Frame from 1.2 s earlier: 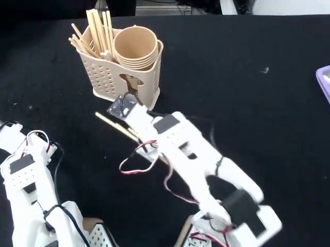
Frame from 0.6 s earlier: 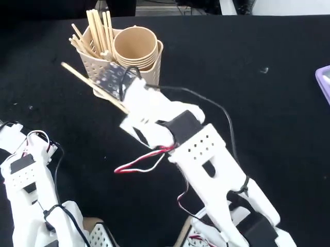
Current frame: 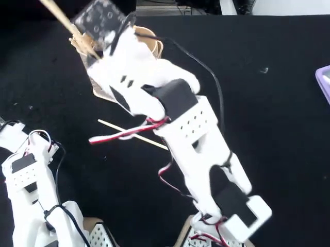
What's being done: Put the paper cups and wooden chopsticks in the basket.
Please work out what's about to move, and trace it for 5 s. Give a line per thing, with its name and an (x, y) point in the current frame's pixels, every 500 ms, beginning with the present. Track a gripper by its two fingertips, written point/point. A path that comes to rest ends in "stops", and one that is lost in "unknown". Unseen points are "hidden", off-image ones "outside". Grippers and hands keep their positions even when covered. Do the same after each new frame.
wooden chopstick: (85, 44) (81, 27) (97, 34) (102, 50) (102, 50) (102, 50) (102, 50) (102, 50) hidden hidden hidden
wooden chopstick: (141, 137) (141, 137) (141, 137) (141, 137) (141, 137) (141, 138) (140, 135) (131, 114) (111, 72) (90, 30) (99, 42)
right gripper: (90, 55)/(95, 51) (64, 6)/(70, 4) (82, 12)/(89, 10) (94, 19)/(110, 17) (140, 101)/(152, 93) (145, 146)/(153, 138) (148, 141)/(150, 137) (139, 118)/(143, 115) (107, 62)/(111, 59) (74, 6)/(80, 4) (122, 11)/(135, 6)

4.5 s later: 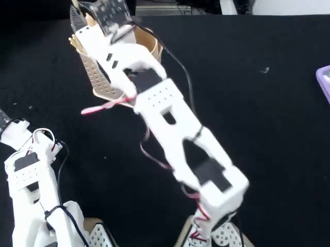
wooden chopstick: (90, 30) (99, 42) (105, 50) stops
left gripper: (38, 147)/(44, 143) (38, 147)/(44, 142) (48, 138)/(54, 135) (65, 130)/(71, 128) (70, 147)/(76, 146) (74, 163)/(80, 163) (76, 167)/(81, 167) stops
right gripper: (74, 6)/(80, 4) (122, 11)/(135, 6) (187, 24)/(202, 22) (233, 79)/(242, 80) (212, 134)/(218, 135) (205, 159)/(210, 159) (206, 168)/(211, 168) stops

